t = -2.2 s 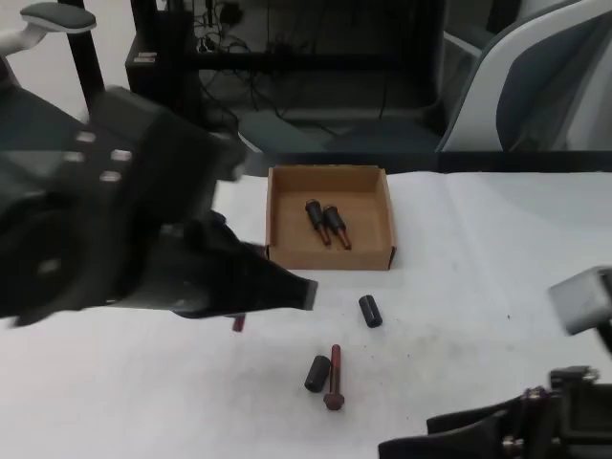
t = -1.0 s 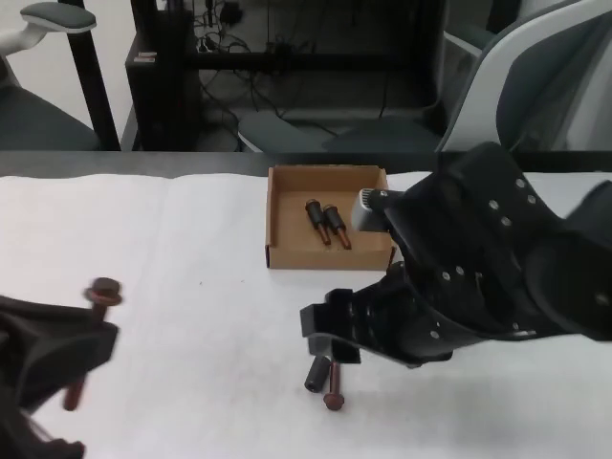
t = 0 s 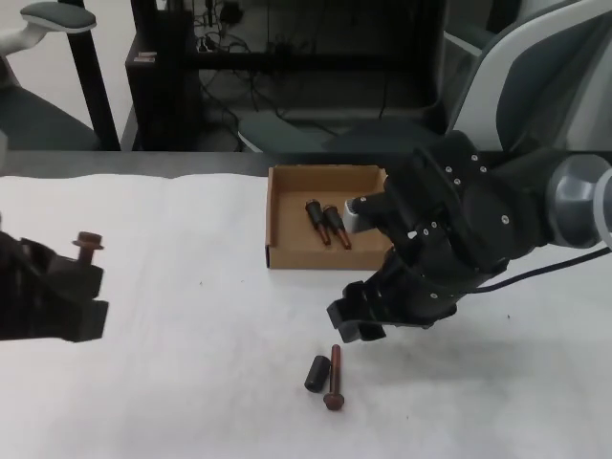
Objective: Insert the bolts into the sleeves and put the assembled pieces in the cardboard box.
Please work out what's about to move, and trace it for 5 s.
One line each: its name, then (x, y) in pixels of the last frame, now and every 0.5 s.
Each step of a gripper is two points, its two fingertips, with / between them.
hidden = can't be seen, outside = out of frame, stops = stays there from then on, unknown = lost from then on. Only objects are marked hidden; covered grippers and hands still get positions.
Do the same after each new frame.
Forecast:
rusty bolt: (80, 283) (109, 285) (122, 279) (124, 272) (124, 271) (124, 269) (132, 252) (165, 193) (205, 130) (236, 117) (269, 143)
black sleeve: hidden (370, 311) (370, 311) (370, 311) (367, 312) (362, 310) (351, 291) (318, 280) (263, 238) (257, 265) (280, 242)
robot's left gripper: (71, 270)/(84, 274) (117, 275)/(128, 278) (120, 264)/(130, 267) (121, 259)/(131, 262) (121, 258)/(131, 262) (121, 257)/(132, 261) (122, 252)/(132, 256) (160, 195)/(170, 197) (201, 113)/(209, 114) (238, 109)/(244, 109) (279, 145)/(285, 146)
robot's right gripper: (346, 334)/(396, 317) (351, 319)/(398, 301) (335, 317)/(380, 300) (359, 321)/(378, 313) (355, 318)/(373, 310) (353, 320)/(368, 313) (350, 285)/(366, 279) (321, 285)/(340, 277) (257, 247)/(274, 238) (253, 259)/(269, 249) (272, 251)/(286, 245)

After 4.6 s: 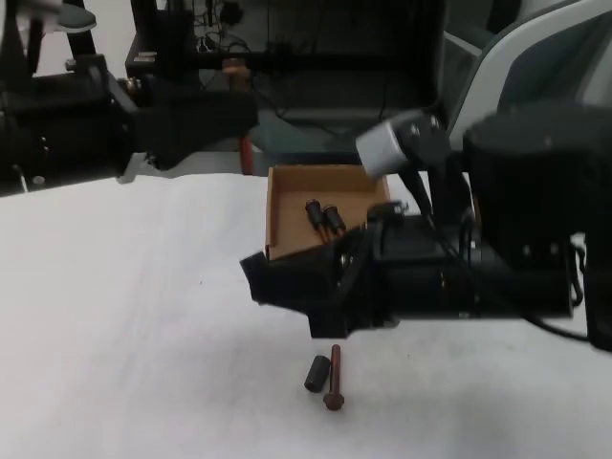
rusty bolt: (242, 117) (276, 150) (276, 138) (276, 135) (278, 132) (277, 121) (276, 124) (274, 130) (271, 134) (258, 129) (260, 125)
black sleeve: (258, 274) (285, 233) (287, 231) (278, 230) (299, 207) (292, 198) (291, 201) (291, 195) (286, 201) (287, 211) (286, 212)
robot's left gripper: (245, 113)/(250, 113) (278, 144)/(285, 145) (277, 132)/(283, 133) (277, 130)/(283, 130) (277, 127)/(283, 127) (277, 116)/(284, 116) (278, 115)/(284, 114) (273, 125)/(280, 124) (273, 131)/(280, 130) (253, 123)/(259, 122) (259, 109)/(265, 107)
robot's right gripper: (256, 282)/(272, 273) (281, 240)/(295, 235) (286, 236)/(299, 231) (278, 233)/(291, 229) (298, 209)/(310, 207) (293, 197)/(304, 195) (292, 197)/(304, 194) (293, 200)/(304, 197) (288, 198)/(299, 195) (287, 215)/(298, 211) (287, 215)/(298, 211)

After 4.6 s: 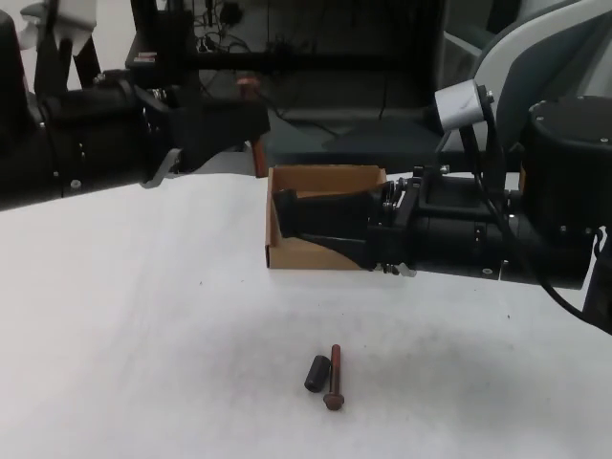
rusty bolt: (255, 127) (261, 124) (267, 121) (272, 119) (272, 122) (273, 124) (295, 137) (293, 169) (288, 178) (291, 216) (331, 223)
black sleeve: (288, 213) (286, 211) (284, 209) (283, 207) (285, 203) (286, 200) (292, 195) (291, 205) (289, 208) (290, 208) (329, 211)
robot's left gripper: (254, 120)/(260, 118) (259, 109)/(265, 107) (284, 118)/(290, 116) (272, 111)/(278, 110) (272, 111)/(278, 110) (272, 119)/(278, 118) (300, 135)/(307, 133) (293, 164)/(301, 164) (266, 168)/(302, 169) (267, 140)/(316, 131) (191, 179)/(252, 179)
robot's right gripper: (287, 215)/(298, 211) (287, 215)/(298, 211) (286, 205)/(297, 202) (285, 208)/(295, 205) (288, 202)/(299, 200) (287, 199)/(298, 196) (289, 197)/(300, 194) (289, 203)/(300, 201) (288, 208)/(300, 206) (288, 204)/(299, 201) (333, 209)/(346, 207)

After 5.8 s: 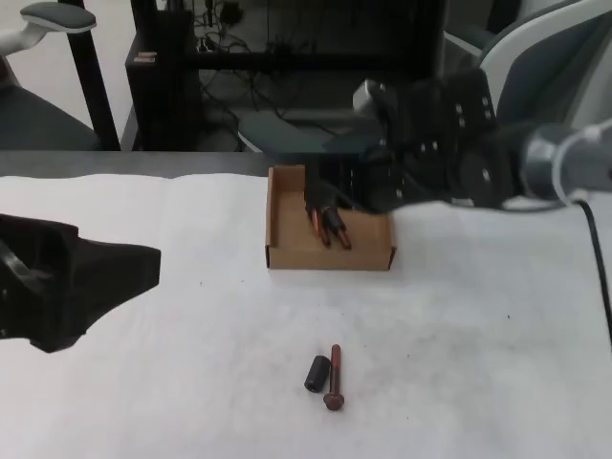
rusty bolt: (315, 210) (316, 212) (311, 225) (304, 226) (298, 227) (292, 228) stops
black sleeve: (313, 201) (314, 204) (309, 217) (302, 219) (296, 221) (290, 223) stops
robot's left gripper: (67, 238)/(142, 263) (67, 241)/(142, 266) (67, 241)/(142, 266) (67, 241)/(142, 266) (67, 241)/(142, 266) (74, 243)/(148, 270) (131, 279)/(192, 311) (138, 274)/(199, 307) (139, 274)/(199, 307) (139, 271)/(199, 304) (141, 254)/(202, 289)
robot's right gripper: (312, 195)/(326, 198) (313, 199)/(327, 203) (306, 217)/(319, 219) (276, 222)/(316, 229) (292, 157)/(326, 159) (353, 215)/(390, 212) (385, 347)/(430, 346) (376, 346)/(422, 358) (322, 370)/(366, 381) (324, 380)/(369, 381) (351, 400)/(358, 362)

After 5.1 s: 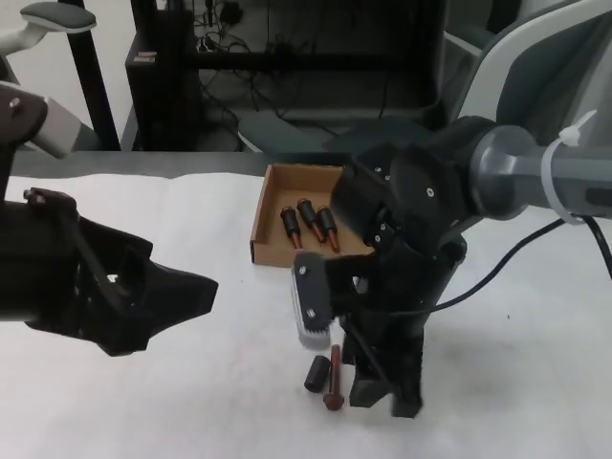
rusty bolt: (335, 378) (335, 378) (335, 378) (335, 378) (335, 378) (335, 378) (335, 378) (324, 378) (313, 379) (287, 299) (297, 304)
black sleeve: (318, 374) (318, 374) (318, 374) (318, 374) (298, 363) (280, 353) stops
robot's left gripper: (142, 253)/(201, 291) (131, 236)/(186, 294) (102, 167)/(170, 224) (70, 156)/(145, 210) (69, 153)/(145, 207) (69, 150)/(145, 205) (68, 146)/(145, 201) (55, 143)/(134, 196) (55, 146)/(136, 193) (54, 121)/(142, 152) (54, 144)/(139, 184)
robot's right gripper: (359, 403)/(353, 361) (338, 363)/(305, 328) (365, 375)/(321, 354) (370, 408)/(325, 388) (361, 407)/(317, 392) (359, 401)/(315, 387) (345, 390)/(303, 375) (333, 386)/(323, 383) (319, 384)/(309, 378) (288, 308)/(286, 296) (291, 308)/(299, 300)

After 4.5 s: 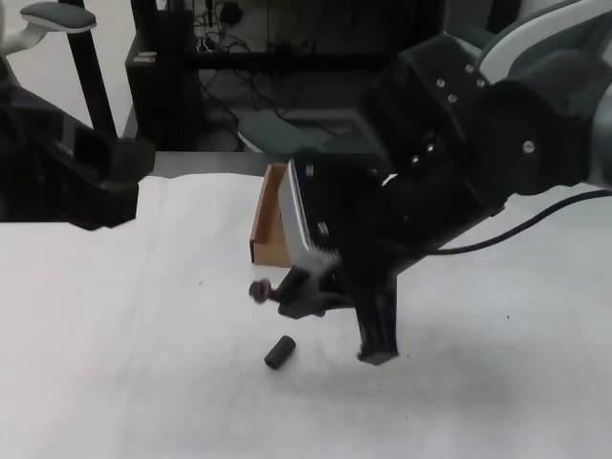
rusty bolt: (287, 299) (297, 304) (322, 308) (346, 312) (351, 307) (352, 300) (352, 294) (352, 294) (352, 294) (343, 252) (313, 166)
black sleeve: (280, 353) (280, 353) (280, 353) (280, 353) (280, 353) (280, 353) (280, 353) (280, 353) (275, 359) hidden (262, 220)
robot's left gripper: (54, 121)/(142, 152) (54, 144)/(139, 184) (106, 211)/(175, 249) (190, 286)/(245, 327) (253, 298)/(299, 338) (258, 328)/(302, 366) (268, 327)/(306, 361) (269, 339)/(302, 367) (279, 356)/(293, 367) (259, 283)/(273, 294) (248, 218)/(263, 230)
robot's right gripper: (288, 308)/(286, 296) (291, 308)/(299, 300) (300, 317)/(310, 309) (340, 325)/(351, 318) (348, 306)/(360, 299) (348, 306)/(360, 299) (343, 299)/(354, 292) (343, 299)/(354, 292) (343, 299)/(354, 292) (337, 253)/(349, 249) (307, 169)/(318, 170)

